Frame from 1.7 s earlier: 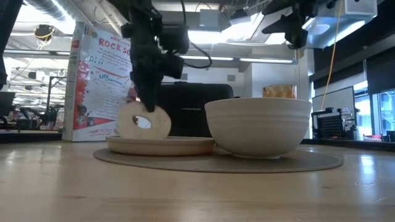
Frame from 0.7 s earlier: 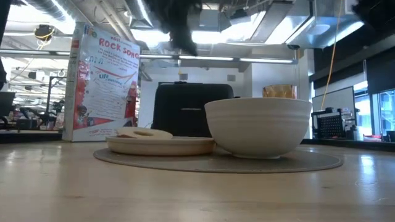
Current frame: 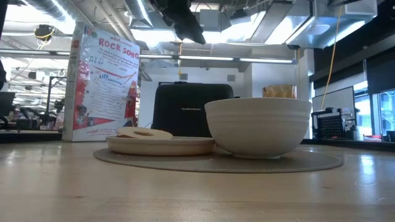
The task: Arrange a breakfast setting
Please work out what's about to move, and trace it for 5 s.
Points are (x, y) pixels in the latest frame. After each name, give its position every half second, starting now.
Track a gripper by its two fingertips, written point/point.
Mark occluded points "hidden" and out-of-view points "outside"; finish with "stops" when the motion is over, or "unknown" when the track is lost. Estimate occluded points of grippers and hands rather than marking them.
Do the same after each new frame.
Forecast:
red apple: hidden hidden hidden hidden hidden hidden (247, 32) (239, 32) (231, 33) (223, 30) (223, 31)
robot's left gripper: (204, 41)/(201, 32) (207, 39)/(204, 31) (207, 39)/(204, 31) (207, 39)/(204, 31) (212, 35)/(209, 26) (233, 3)/outside (241, 20)/(246, 5) (234, 31)/(242, 15) (233, 45)/(242, 29) (236, 42)/(245, 25) (234, 42)/(244, 30)
robot's right gripper: outside outside outside outside outside (310, 20)/(310, 20) (258, 19)/(258, 19) (245, 24)/(245, 24) (237, 17)/(237, 17) (240, 22)/(240, 22) (235, 17)/(237, 22)

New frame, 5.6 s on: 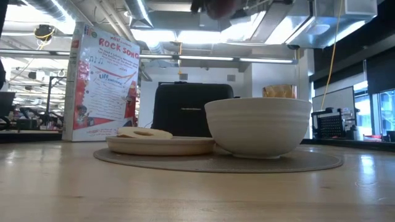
robot's left gripper: (233, 8)/outside outside outside outside outside outside outside outside outside outside outside

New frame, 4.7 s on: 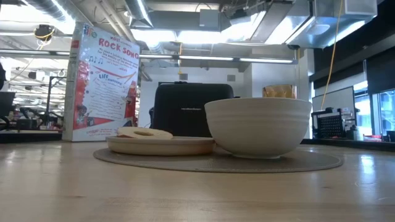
red apple: hidden hidden hidden hidden (218, 12) (208, 59) (186, 97) (178, 109) (171, 121) stops
robot's left gripper: outside outside outside outside (216, 8)/outside (210, 56)/(217, 41) (191, 90)/(196, 77) (181, 113)/(186, 104) (183, 107)/(188, 95) (184, 64)/(189, 44) (184, 35)/(193, 18)
robot's right gripper: outside outside outside outside outside outside outside outside/(258, 16) outside/(259, 17) (276, 53)/(292, 61) (281, 84)/(292, 87)

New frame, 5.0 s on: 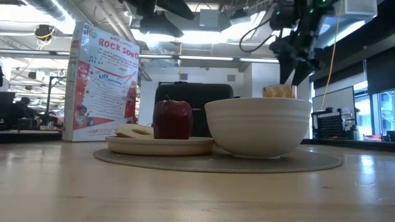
shiny gold cup: (279, 115) (280, 115) (261, 99) (223, 76) (219, 97) (228, 108) (222, 111) stops
robot's left gripper: (184, 35)/(193, 18) (166, 45)/(177, 32) (147, 59)/(157, 51) (194, 25)/(201, 15) (194, 41)/(205, 31) (192, 44)/(202, 35) (188, 48)/(198, 39) (146, 28)/(152, 7) outside outside outside
robot's right gripper: (281, 84)/(292, 87) (286, 102)/(288, 102) (273, 69)/(273, 69) (238, 68)/(238, 68) (234, 83)/(234, 83) (239, 92)/(239, 93) (226, 87)/(233, 91) (234, 55)/(240, 60) (245, 37)/(250, 43) (242, 36)/(246, 42) (238, 33)/(241, 38)

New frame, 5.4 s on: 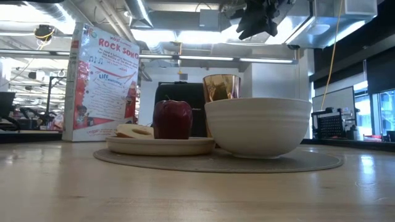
robot's right gripper: (238, 33)/(241, 38) (238, 33)/(241, 38) (238, 33)/(241, 38) (228, 18)/(230, 25) (224, 2)/(225, 10) (228, 5)/(229, 14) (229, 17)/(230, 25) outside outside outside outside

